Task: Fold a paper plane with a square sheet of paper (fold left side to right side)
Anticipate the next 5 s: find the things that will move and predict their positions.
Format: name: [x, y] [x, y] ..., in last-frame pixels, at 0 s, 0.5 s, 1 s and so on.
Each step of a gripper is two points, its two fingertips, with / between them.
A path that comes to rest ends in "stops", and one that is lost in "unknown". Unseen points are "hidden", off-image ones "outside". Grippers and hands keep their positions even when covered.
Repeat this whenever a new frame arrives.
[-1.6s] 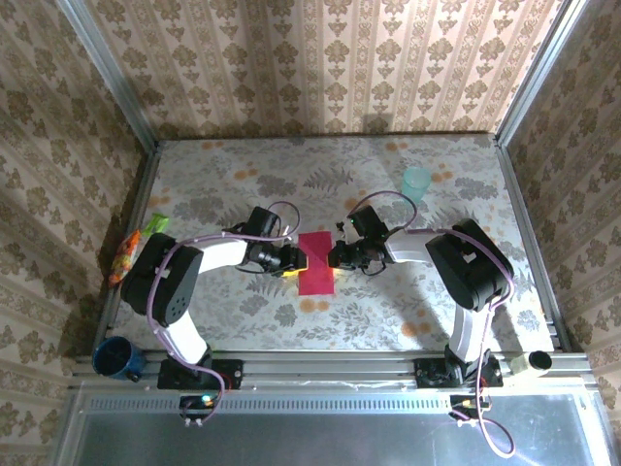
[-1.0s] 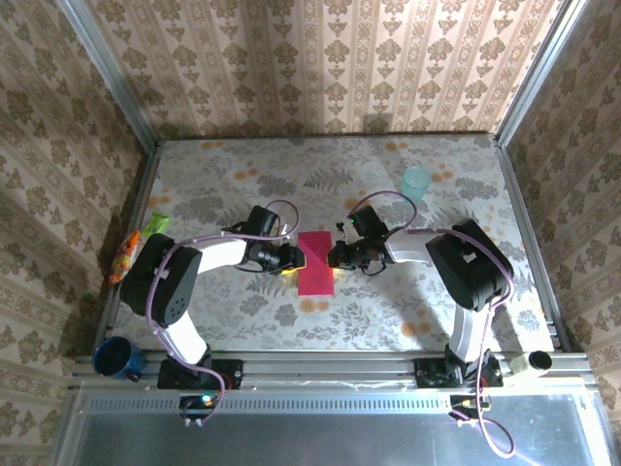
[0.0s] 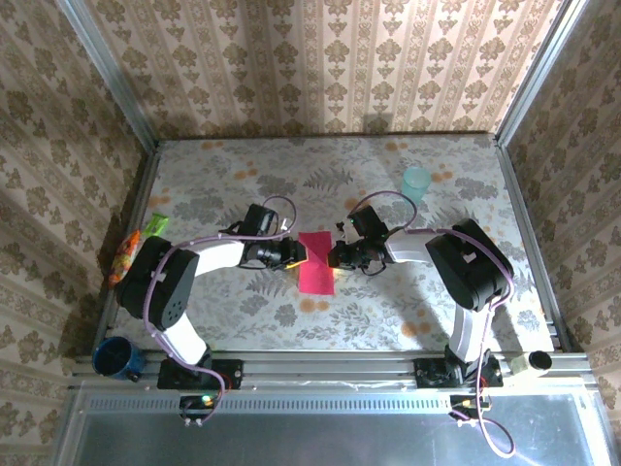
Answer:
robot's left gripper: [302, 261]/[307, 259] [303, 264]/[304, 264] [306, 259]/[306, 259] [304, 262]/[305, 261] [305, 262]/[305, 262] [299, 263]/[305, 259] [295, 244]/[299, 242] [318, 253]/[320, 252] [316, 261]/[317, 261] stops
robot's right gripper: [329, 264]/[330, 264] [330, 257]/[335, 257] [319, 290]/[337, 277] [305, 305]/[321, 284] [306, 296]/[313, 287] [317, 286]/[318, 285] [327, 289]/[328, 289] [320, 290]/[320, 290] [318, 288]/[318, 288] [322, 283]/[323, 282] [331, 281]/[332, 281]

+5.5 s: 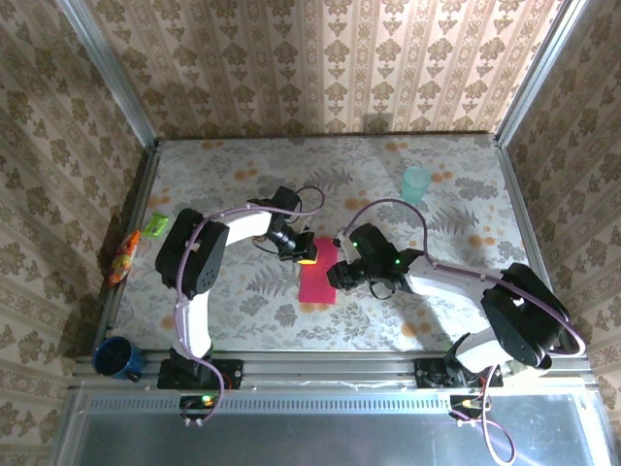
robot's left gripper: [315, 262]/[316, 261] [296, 256]/[307, 253] [297, 270]/[310, 266] [297, 269]/[311, 265] [297, 269]/[311, 266] [300, 273]/[312, 270] [301, 276]/[311, 274] [304, 275]/[313, 272] [308, 272]/[309, 272] stops
robot's right gripper: [330, 276]/[337, 273] [335, 266]/[339, 266] [334, 265]/[339, 265] [334, 266]/[337, 266] [335, 268]/[335, 268] [335, 268]/[335, 268] [335, 268]/[335, 268] [335, 268]/[335, 268] [334, 268]/[336, 268] [319, 281]/[334, 271] [311, 309]/[327, 287]

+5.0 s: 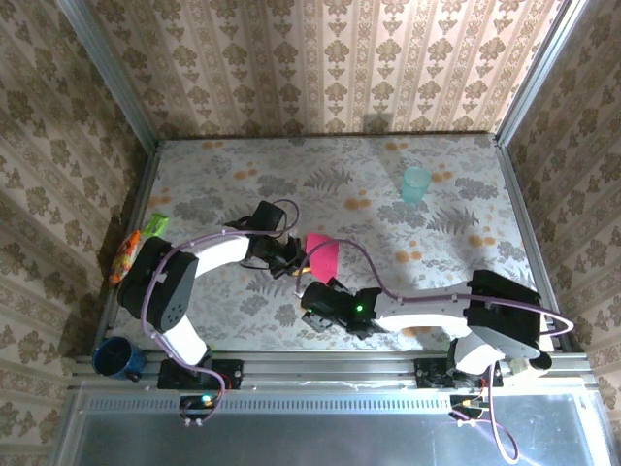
robot's left gripper: [310, 270]/[310, 269] [309, 270]/[310, 270] [303, 268]/[310, 263] [303, 241]/[307, 238] [323, 257]/[325, 256] [319, 262]/[320, 262] stops
robot's right gripper: [311, 309]/[328, 287] [313, 294]/[321, 284] [321, 288]/[321, 287] [327, 290]/[327, 290] [324, 292]/[324, 292] [327, 290]/[327, 290] [330, 284]/[331, 284] stops

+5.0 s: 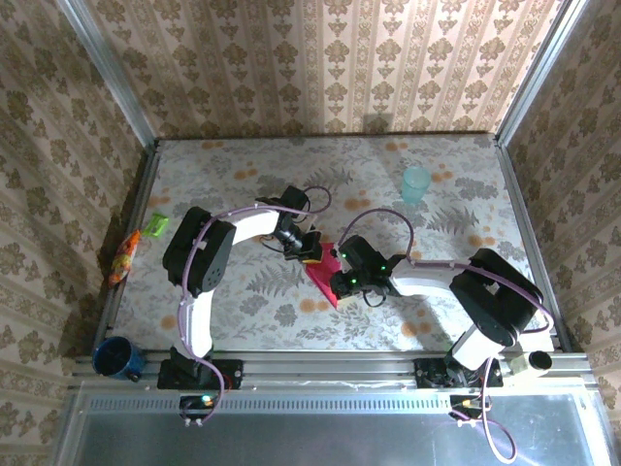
robot's left gripper: [319, 262]/[320, 262] [319, 262]/[320, 262] [319, 262]/[320, 262] [316, 247]/[320, 247] [314, 267]/[317, 267] [321, 273]/[322, 273] [316, 281]/[316, 281] stops
robot's right gripper: [334, 284]/[335, 284] [334, 284]/[334, 284] [333, 284]/[334, 284] [333, 284]/[333, 284] [330, 285]/[331, 285] [329, 285]/[330, 285] [329, 285]/[330, 285] [328, 284]/[329, 284] [335, 277]/[341, 276] [325, 293]/[325, 292] [325, 298]/[325, 298]

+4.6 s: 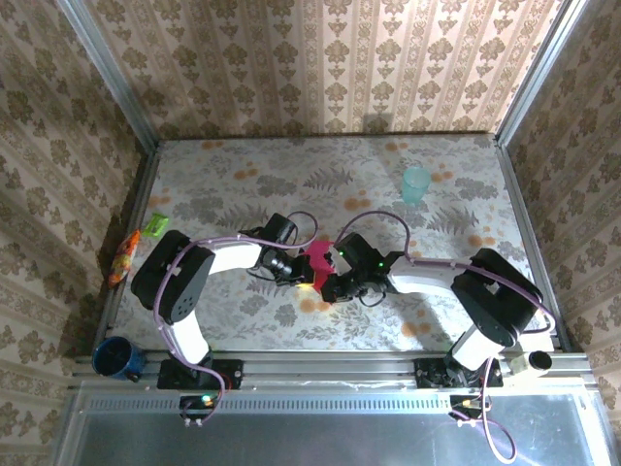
robot's right gripper: [324, 295]/[324, 295] [325, 298]/[325, 298] [326, 298]/[327, 298] [327, 301]/[328, 301] [330, 309]/[330, 309] [329, 290]/[329, 290] [325, 297]/[326, 297] stops

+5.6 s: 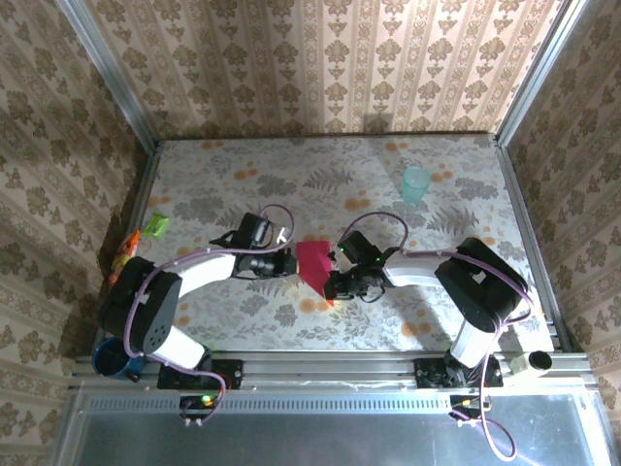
robot's left gripper: [297, 270]/[297, 270] [318, 278]/[318, 278] [317, 280]/[318, 280] [317, 280]/[317, 280] [317, 280]/[317, 280] [316, 260]/[322, 259] [288, 251]/[300, 248] [294, 257]/[302, 255] [302, 248]/[304, 247] stops
robot's right gripper: [328, 296]/[328, 296] [327, 297]/[327, 297] [325, 296]/[326, 296] [324, 297]/[325, 297] [329, 302]/[330, 302] [334, 273]/[339, 273] [333, 271]/[342, 272] [332, 268]/[342, 269] [321, 281]/[334, 277] [311, 283]/[326, 275] [315, 282]/[328, 275]

